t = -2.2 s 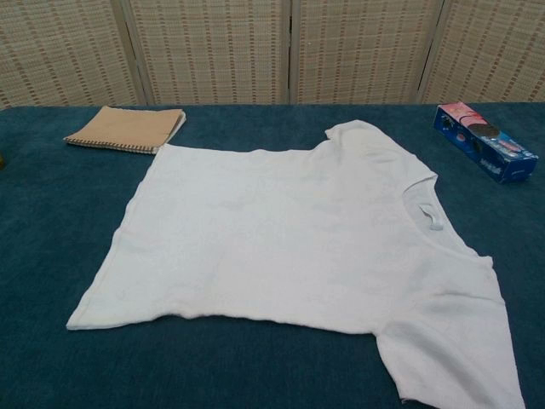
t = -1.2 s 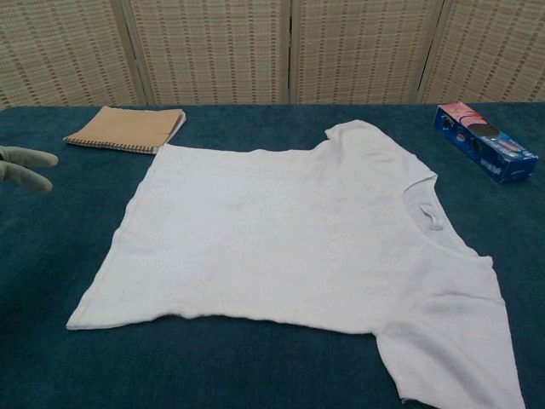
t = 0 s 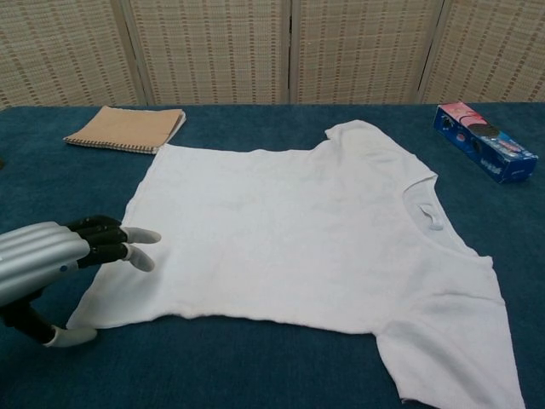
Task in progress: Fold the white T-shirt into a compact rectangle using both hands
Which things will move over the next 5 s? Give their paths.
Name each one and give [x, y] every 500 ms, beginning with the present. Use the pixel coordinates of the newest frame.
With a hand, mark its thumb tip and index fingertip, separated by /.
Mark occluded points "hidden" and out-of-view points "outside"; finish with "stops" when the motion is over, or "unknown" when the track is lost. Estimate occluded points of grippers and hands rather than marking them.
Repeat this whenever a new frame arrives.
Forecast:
left robot hand: [96, 333]/[152, 268] [99, 327]/[148, 266] [103, 317]/[137, 274] [108, 296]/[121, 287] [106, 278]/[115, 278] [104, 274]/[113, 274] [103, 278]/[111, 278] stops
right robot hand: outside outside outside outside outside outside [536, 320]/[485, 274] [523, 328]/[482, 286] [522, 336]/[484, 295] [506, 331]/[470, 293] [490, 328]/[462, 296]

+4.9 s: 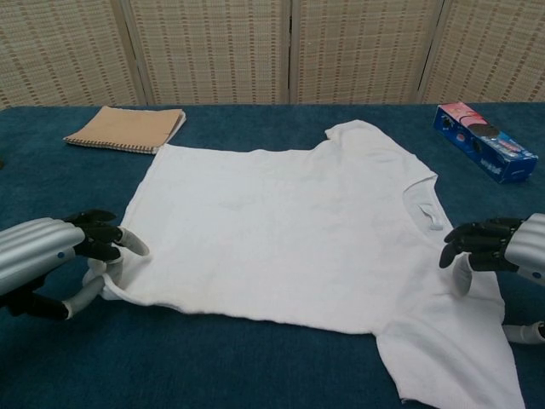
white T-shirt: [316, 245] [315, 245] [316, 245] [319, 240] [319, 241] [330, 266] [337, 276] [324, 292] [309, 289] [296, 297] [293, 295]
left robot hand: [103, 279]/[112, 279] [104, 279]/[112, 279] [101, 273]/[110, 273] [84, 248]/[94, 251] [43, 225]/[55, 231] [0, 250]/[10, 254] [0, 285]/[0, 285] outside outside [3, 268]/[5, 271] [31, 243]/[44, 250]
right robot hand: [494, 331]/[462, 295] [479, 319]/[462, 298] [474, 306]/[466, 295] [466, 279]/[459, 268] [464, 244]/[453, 234] [516, 255]/[504, 246] [543, 287]/[543, 277] outside outside [543, 273]/[541, 265] [530, 247]/[514, 239]

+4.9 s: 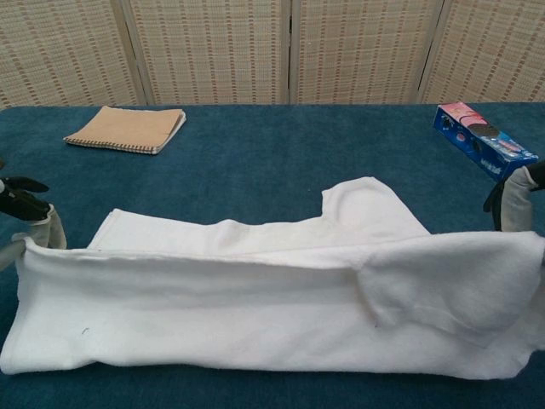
white T-shirt: [291, 295] [301, 293] [295, 286] [293, 282] [294, 279] [297, 277] [295, 276] [290, 274] [284, 273] [280, 274] [280, 275]
left robot hand: [25, 245]/[37, 251] [75, 233]/[85, 238] [88, 222]/[98, 227] [96, 217]/[106, 221] [105, 211]/[115, 216] [111, 209]/[124, 209] [109, 208]/[129, 196] [101, 187]/[123, 163] [65, 159]/[92, 120] [40, 160]/[69, 118] [33, 159]/[62, 115]
right robot hand: [533, 249]/[517, 240] [507, 239]/[494, 231] [475, 225]/[464, 217] [465, 217]/[455, 210] [462, 213]/[453, 206] [464, 208]/[455, 199] [460, 206]/[452, 198] [450, 203]/[443, 196] [440, 208]/[432, 202] [428, 216]/[420, 207] [431, 229]/[403, 166]

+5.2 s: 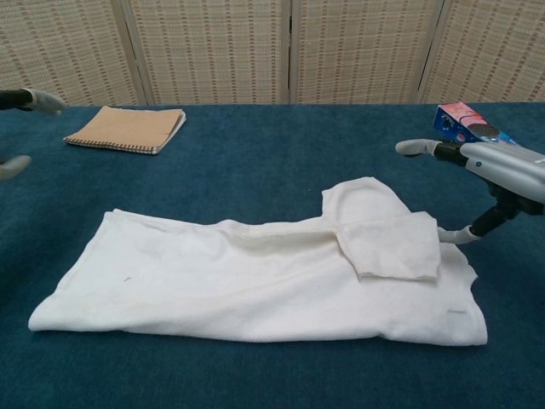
left robot hand: [30, 158]/[60, 113] [30, 160]/[58, 113] [26, 163]/[53, 116] [22, 161]/[48, 113] [15, 157]/[41, 109] [5, 154]/[31, 105] [0, 154]/[22, 103] [0, 149]/[16, 97] [2, 167]/[37, 111] [27, 201]/[83, 143] [70, 224]/[127, 173]
right robot hand: [432, 233]/[396, 149] [462, 279]/[412, 224] [445, 279]/[411, 241] [422, 261]/[411, 241] [404, 219]/[406, 211] [390, 176]/[393, 170] [394, 179]/[396, 159] [398, 167]/[386, 89] [467, 113]/[456, 30] [543, 90]/[539, 6] [543, 104]/[537, 18]

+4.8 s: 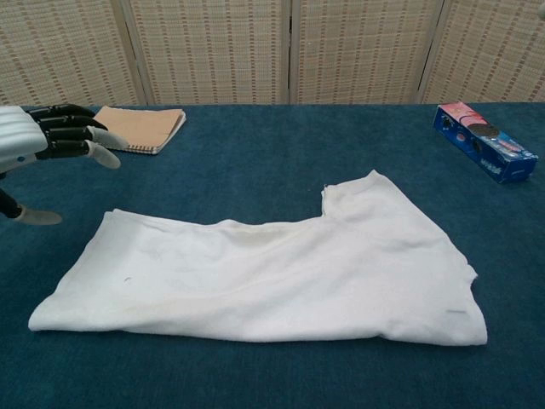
left robot hand: [62, 219]/[118, 166] [78, 235]/[136, 187] [76, 261]/[136, 217] [77, 263]/[137, 221] [83, 263]/[143, 222] [72, 260]/[131, 215] [88, 264]/[148, 222] [92, 263]/[129, 240] [98, 262]/[112, 254] [106, 259]/[112, 254] [115, 247]/[118, 245]
right robot hand: [543, 98]/[538, 13] [543, 112]/[537, 27] [543, 124]/[539, 41] outside outside outside outside outside outside outside outside

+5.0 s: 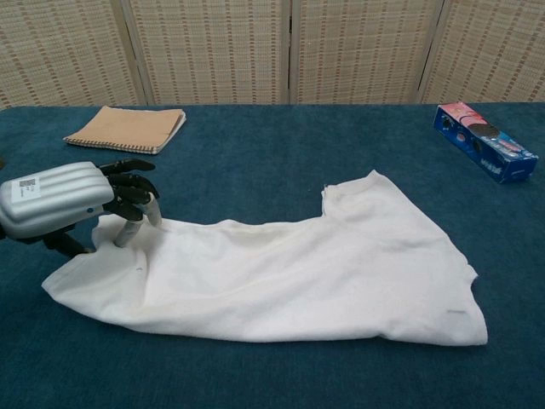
white T-shirt: [284, 272] [288, 268] [313, 265] [342, 267] [355, 271] [364, 272] [372, 273] [375, 273] [378, 276] stops
left robot hand: [115, 247]/[118, 245] [132, 225]/[137, 221] [190, 210]/[200, 201] [266, 211]/[278, 194] [349, 235]/[357, 215] [393, 242]/[404, 221] [434, 244]/[443, 226] [436, 244]/[457, 217] [404, 230]/[467, 133] [267, 183]/[308, 91] [180, 168]/[209, 81]

